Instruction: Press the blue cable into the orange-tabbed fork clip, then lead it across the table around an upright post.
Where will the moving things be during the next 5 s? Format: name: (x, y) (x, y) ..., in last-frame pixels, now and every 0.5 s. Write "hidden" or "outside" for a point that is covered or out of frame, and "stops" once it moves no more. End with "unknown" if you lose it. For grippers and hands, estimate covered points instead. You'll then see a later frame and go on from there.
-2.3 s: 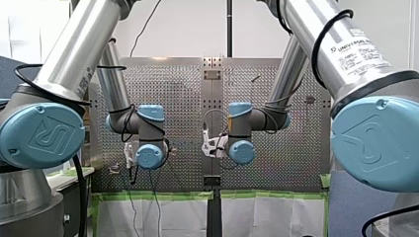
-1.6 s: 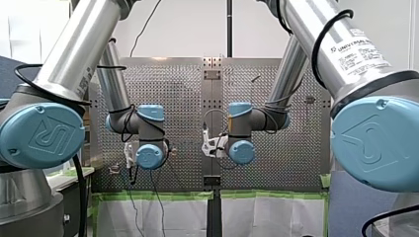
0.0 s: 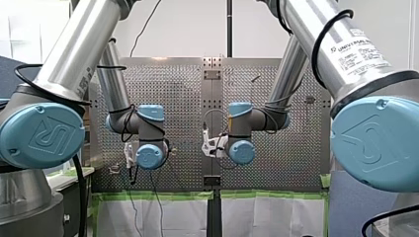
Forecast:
blue cable: (158, 199) (158, 199) (157, 199) (157, 199) (157, 199) (157, 199) (157, 200) (156, 201) (155, 202) (153, 204) (151, 206)
robot's left gripper: (165, 145) (165, 145) (165, 145) (165, 145) (165, 145) (165, 145) (165, 145) (165, 145) (165, 145) (161, 156) (157, 162)
robot's right gripper: (225, 140) (225, 140) (225, 140) (225, 140) (225, 140) (225, 140) (225, 140) (223, 142) (219, 163) stops

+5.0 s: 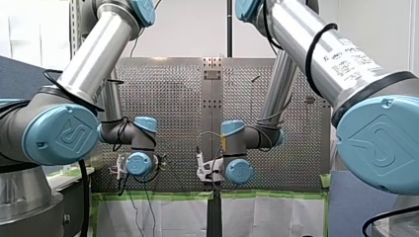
blue cable: (151, 206) (149, 206) (150, 208) (147, 209) (144, 210) (141, 211) stops
robot's left gripper: (157, 162) (155, 154) (153, 159) (144, 166) (138, 172) (142, 172) (142, 166) (142, 167) (141, 167) (143, 158) (145, 161)
robot's right gripper: (220, 164) (229, 157) (222, 164) (221, 176) (222, 183) (220, 175) (218, 170) (218, 171) (217, 170) (218, 164) (218, 168)

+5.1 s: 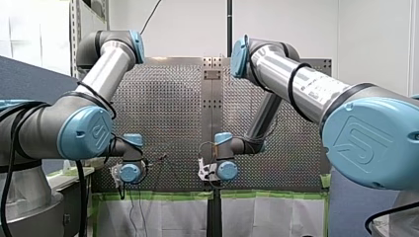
blue cable: (141, 208) (142, 207) (144, 206) (145, 206) (145, 206) (146, 206) (152, 204) (154, 202) stops
robot's left gripper: (145, 163) (146, 162) (148, 160) (150, 158) (146, 164) (149, 165) (153, 162) (155, 152) (155, 153) (155, 159) (156, 167)
robot's right gripper: (218, 169) (219, 167) (223, 163) (225, 162) stops

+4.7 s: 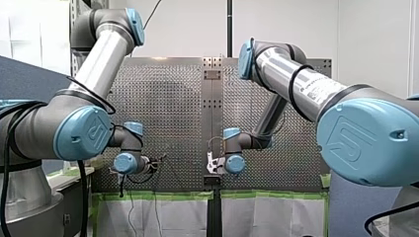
robot's left gripper: (155, 165) (157, 165) (158, 164) (158, 164) (164, 165) (174, 160) (178, 155) (174, 156) (174, 153) (174, 160) (176, 159)

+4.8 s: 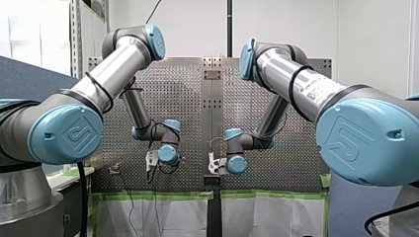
blue cable: (156, 201) (156, 201) (157, 200) (158, 198) (158, 192) (159, 185) (161, 175) (163, 161) (167, 148) (170, 143) (174, 142)
robot's left gripper: (176, 160) (176, 159) (175, 158) (179, 154) (182, 145) (183, 129) (185, 105) (185, 77) (186, 48) (201, 55) (214, 65)
robot's right gripper: (227, 165) (227, 165) (228, 165) (229, 161) (227, 146) (225, 125) (225, 102) (228, 75) (239, 51) (259, 35) (276, 27)

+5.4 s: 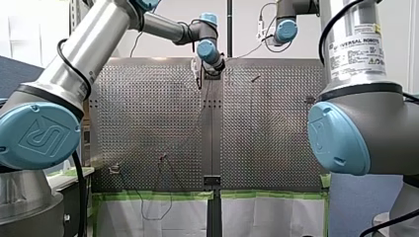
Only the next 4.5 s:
blue cable: (177, 141) (177, 141) (178, 142) (179, 143) (181, 145) (184, 145) (186, 143) (191, 139) (201, 132) (210, 124)
robot's left gripper: (222, 66) (232, 75) (237, 74) (238, 63) (240, 78) (243, 96) (241, 96) stops
robot's right gripper: (278, 40) (281, 50) (284, 53) (287, 64) (288, 74) (285, 92) (285, 116) (295, 130) (310, 146) (313, 163)

